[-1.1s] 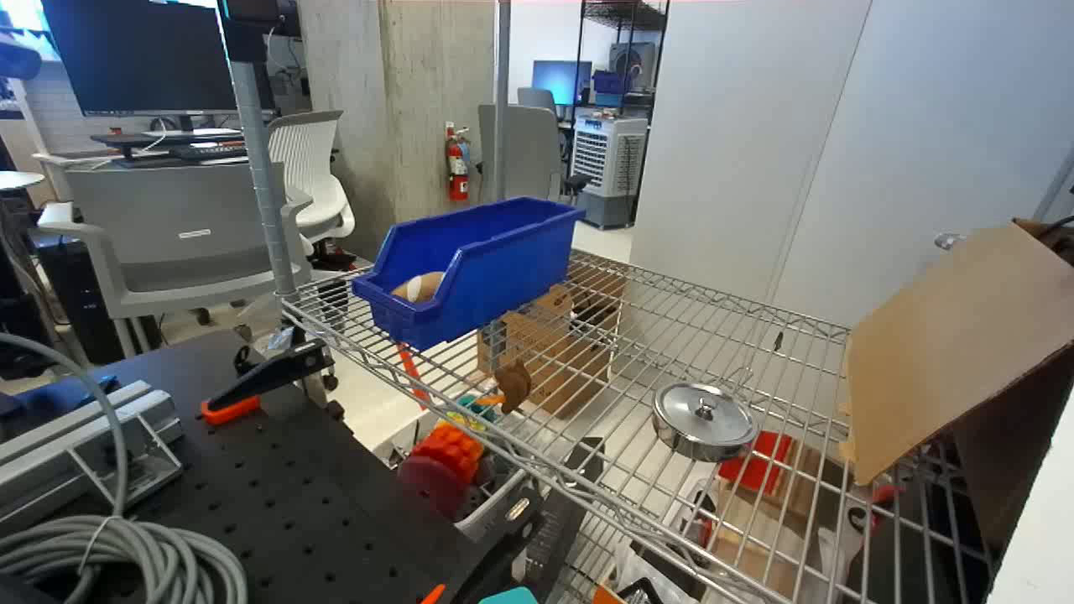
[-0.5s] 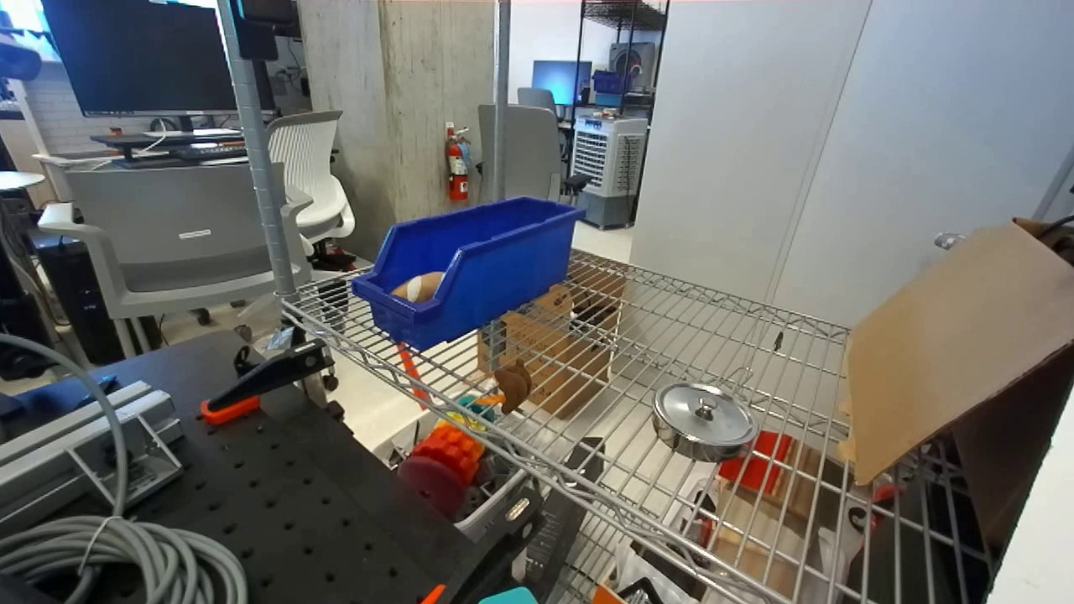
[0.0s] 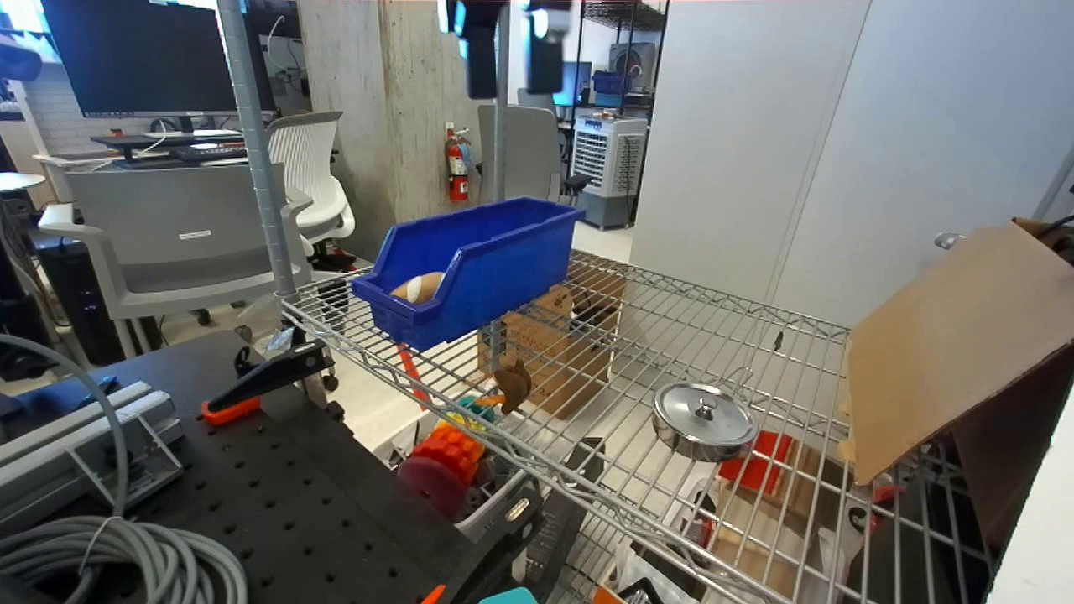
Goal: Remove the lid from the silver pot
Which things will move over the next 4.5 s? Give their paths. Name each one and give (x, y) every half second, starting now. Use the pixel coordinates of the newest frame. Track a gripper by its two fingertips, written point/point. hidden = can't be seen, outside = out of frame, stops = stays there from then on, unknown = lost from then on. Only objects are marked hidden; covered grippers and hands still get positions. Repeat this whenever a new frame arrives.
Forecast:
silver pot lid: (705, 413) (705, 413) (705, 413) (705, 413) (705, 413) (708, 411) (701, 364) (636, 318) (610, 329) (607, 334)
gripper: (554, 96)/(494, 101) (676, 233)/(610, 209) (729, 348)/(663, 311) (745, 408)/(683, 367) (740, 422)/(692, 389) (723, 414)/(708, 404) (716, 362)/(705, 355) (646, 306)/(639, 301) (615, 333)/(610, 328) (626, 329)/(608, 313)

